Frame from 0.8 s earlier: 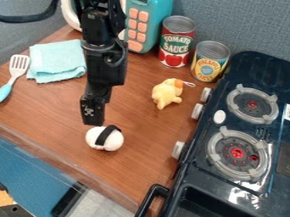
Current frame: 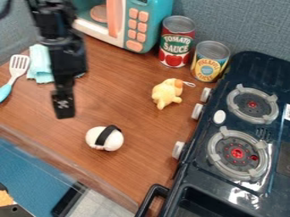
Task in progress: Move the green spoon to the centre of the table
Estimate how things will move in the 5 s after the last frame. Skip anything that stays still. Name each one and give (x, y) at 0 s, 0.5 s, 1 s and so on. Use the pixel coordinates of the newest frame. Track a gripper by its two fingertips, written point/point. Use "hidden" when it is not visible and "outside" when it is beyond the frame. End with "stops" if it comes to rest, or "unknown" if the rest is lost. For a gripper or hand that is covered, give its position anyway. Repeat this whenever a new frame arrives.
slotted spatula with teal handle: (12, 79) (12, 79) (12, 79) (12, 79) (12, 79) (13, 79) (13, 77) (54, 67) (102, 75) (126, 83) (132, 89)
black robot gripper: (65, 117)/(69, 94) (35, 110)/(34, 91) (5, 102)/(0, 88) (8, 103)/(0, 90) (12, 104)/(0, 92) (6, 102)/(0, 95) (5, 101)/(0, 93) (44, 93)/(33, 85) (89, 98)/(79, 90) (114, 104)/(104, 96) (123, 112)/(109, 101)

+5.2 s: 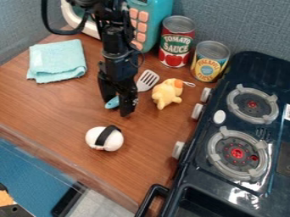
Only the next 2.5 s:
black robot gripper: (126, 116)/(107, 101) (115, 105)/(98, 87) (104, 94)/(88, 74) (100, 89)/(84, 69) stops

